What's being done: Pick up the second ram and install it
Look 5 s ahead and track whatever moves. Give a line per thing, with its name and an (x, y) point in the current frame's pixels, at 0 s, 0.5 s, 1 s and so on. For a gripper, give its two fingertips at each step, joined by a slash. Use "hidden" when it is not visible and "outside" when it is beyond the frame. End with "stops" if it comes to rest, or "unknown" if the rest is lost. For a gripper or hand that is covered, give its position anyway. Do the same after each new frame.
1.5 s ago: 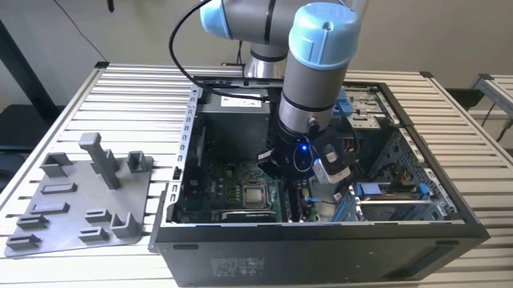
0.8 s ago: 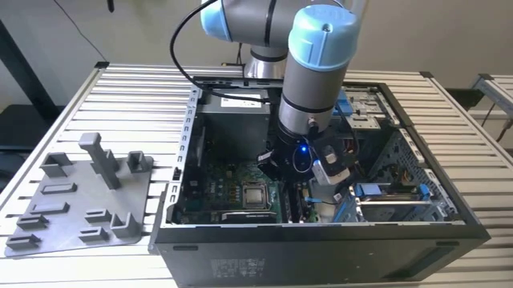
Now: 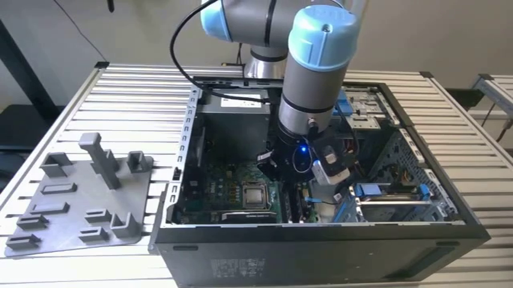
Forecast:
gripper: (290, 189)/(287, 189) (292, 187)/(286, 187) (294, 180)/(287, 180) stops

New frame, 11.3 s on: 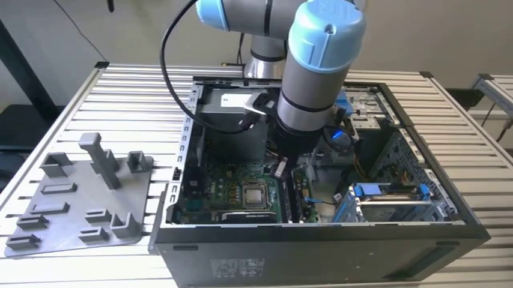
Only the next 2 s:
gripper: (286, 175)/(286, 175) (285, 178)/(285, 178) (286, 172)/(286, 173) (288, 165)/(288, 166) (288, 164)/(288, 164)

